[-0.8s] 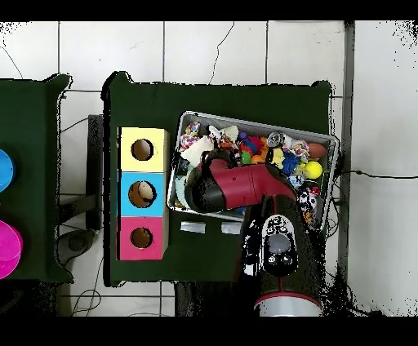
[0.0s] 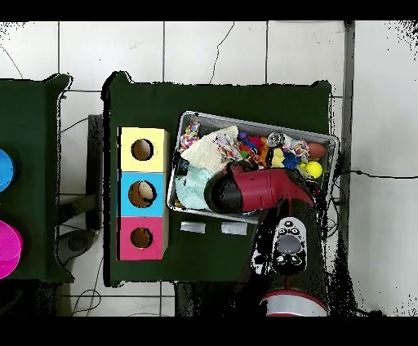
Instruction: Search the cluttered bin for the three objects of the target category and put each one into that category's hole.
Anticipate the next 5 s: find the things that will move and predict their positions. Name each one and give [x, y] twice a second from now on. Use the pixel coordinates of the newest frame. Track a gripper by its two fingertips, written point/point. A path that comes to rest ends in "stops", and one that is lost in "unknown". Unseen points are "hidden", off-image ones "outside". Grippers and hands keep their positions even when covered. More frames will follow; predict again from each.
multicolored patterned cloth: [228, 146] [221, 124] stops
robot gripper: [242, 154]/[255, 159] [252, 161]/[265, 167] [261, 156]/[274, 163] [252, 162]/[264, 168] [240, 166]/[252, 173] [220, 167]/[233, 173] [201, 174]/[214, 180] [183, 185]/[196, 191] [158, 205]/[171, 211] [144, 225]/[157, 231] [139, 236]/[152, 242]

